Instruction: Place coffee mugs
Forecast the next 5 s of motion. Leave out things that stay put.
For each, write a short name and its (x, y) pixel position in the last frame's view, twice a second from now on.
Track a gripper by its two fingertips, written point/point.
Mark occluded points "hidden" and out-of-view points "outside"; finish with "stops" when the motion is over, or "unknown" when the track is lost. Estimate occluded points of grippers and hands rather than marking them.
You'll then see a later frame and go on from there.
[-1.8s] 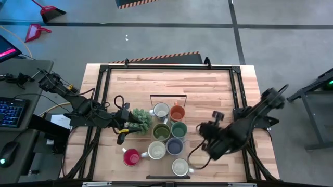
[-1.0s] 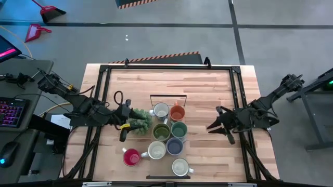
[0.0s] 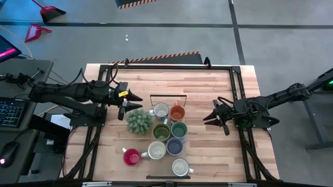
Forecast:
red and white mug: (131, 157) (131, 157) (131, 157) (131, 157) (131, 157) (131, 157) (131, 157) (131, 159) (130, 164) (128, 168) (133, 170)
robot's left gripper: (143, 100)/(143, 106) (131, 114)/(132, 118) (127, 131)/(128, 135) (127, 146)/(129, 150) (127, 150)/(129, 154) (128, 150)/(130, 154) (130, 148)/(132, 152) (130, 148)/(130, 148) (129, 148)/(129, 148) (125, 158)/(125, 158) (128, 160)/(128, 160)

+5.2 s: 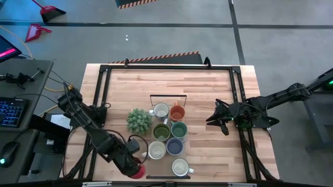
red and white mug: (136, 169) (145, 167) (148, 166) (151, 167) (153, 167) (155, 168) stops
robot's left gripper: (131, 161)/(131, 161) (139, 160)/(139, 160) (145, 159)/(146, 159) (145, 159)/(145, 160) (148, 160)/(148, 160) (152, 161)/(152, 161) (155, 162)/(155, 162) (155, 160)/(155, 160) stops

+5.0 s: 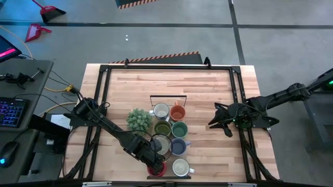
robot's left gripper: (153, 160)/(154, 161) (154, 160)/(156, 162) (155, 160)/(156, 162) (154, 162)/(155, 164) (153, 163)/(154, 165) (154, 160)/(156, 162) (153, 161)/(157, 165) (151, 161)/(155, 165) (148, 153)/(152, 157) (134, 132)/(137, 136) (122, 102)/(124, 108)
robot's right gripper: (209, 128)/(208, 125) (209, 128)/(208, 125) (209, 128)/(208, 125) (209, 128)/(208, 125) (209, 128)/(208, 125) (209, 128)/(208, 125) (209, 128)/(208, 125) (209, 128)/(208, 126) (209, 128)/(208, 126) (206, 124)/(205, 121) (202, 115)/(202, 113)

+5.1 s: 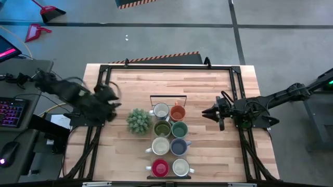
robot's left gripper: (120, 99)/(122, 104) (124, 100)/(124, 105) (132, 106)/(131, 111) (133, 105)/(133, 109) (133, 103)/(133, 108) (133, 103)/(133, 107) (133, 103)/(133, 107) (133, 102)/(133, 107) (133, 99)/(133, 103) stops
robot's right gripper: (202, 115)/(202, 113) (201, 111)/(202, 109) (201, 109)/(202, 107) (201, 109)/(202, 107) (201, 109)/(202, 106) (202, 109)/(202, 107) (202, 109)/(202, 107) (202, 105)/(203, 103) (203, 102)/(203, 100) stops

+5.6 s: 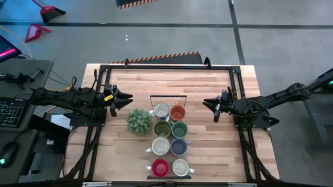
robot's left gripper: (133, 96)/(133, 100) (133, 99)/(133, 102) (135, 103)/(134, 106) (135, 100)/(135, 104) (136, 97)/(137, 100) (139, 94)/(140, 98) (150, 108)/(150, 111) (156, 127)/(155, 131) (161, 135)/(160, 140) (162, 131)/(162, 135) (161, 131)/(161, 133)
robot's right gripper: (203, 102)/(203, 100) (203, 102)/(204, 100) (203, 102)/(204, 100) (202, 103)/(203, 101) (202, 103)/(203, 101) (202, 105)/(203, 102) (202, 108)/(202, 106) stops

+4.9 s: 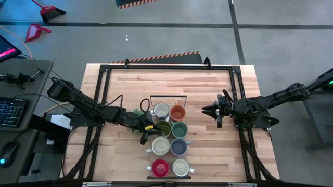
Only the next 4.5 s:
robot's left gripper: (161, 131)/(161, 133) (159, 135)/(159, 137) (160, 130)/(160, 132) (149, 114)/(149, 116) (139, 109)/(139, 111) (136, 109)/(136, 111) stops

